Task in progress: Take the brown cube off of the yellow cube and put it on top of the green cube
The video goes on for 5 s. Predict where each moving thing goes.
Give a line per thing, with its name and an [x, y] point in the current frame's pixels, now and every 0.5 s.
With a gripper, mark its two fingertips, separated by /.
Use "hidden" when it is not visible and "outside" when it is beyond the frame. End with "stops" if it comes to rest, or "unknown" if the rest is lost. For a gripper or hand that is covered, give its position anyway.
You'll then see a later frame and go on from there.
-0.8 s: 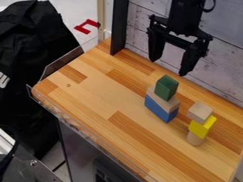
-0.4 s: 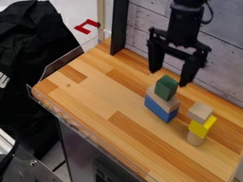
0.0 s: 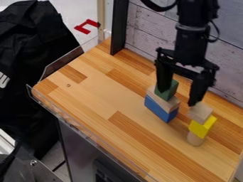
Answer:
brown wooden cube: [200, 112] [200, 112] [200, 112] [200, 112] [200, 113] [199, 113] [199, 113] [191, 107] [178, 95] [168, 85] [167, 81]
black robot gripper: [162, 92]/[191, 106] [169, 96]/[199, 111] [176, 99]/[207, 116] [183, 103]/[215, 121] [185, 106]/[214, 123] [186, 109]/[211, 124] [186, 112]/[208, 125] [178, 106]/[199, 118] [166, 95]/[185, 105] [155, 86]/[174, 95] [154, 82]/[173, 91]

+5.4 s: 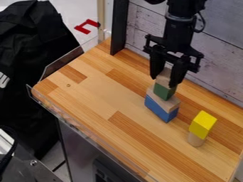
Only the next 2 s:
black robot gripper: [154, 79]/[172, 87] [154, 77]/[177, 87] [157, 63]/[186, 75] [168, 44]/[201, 59] [181, 68]/[215, 85]

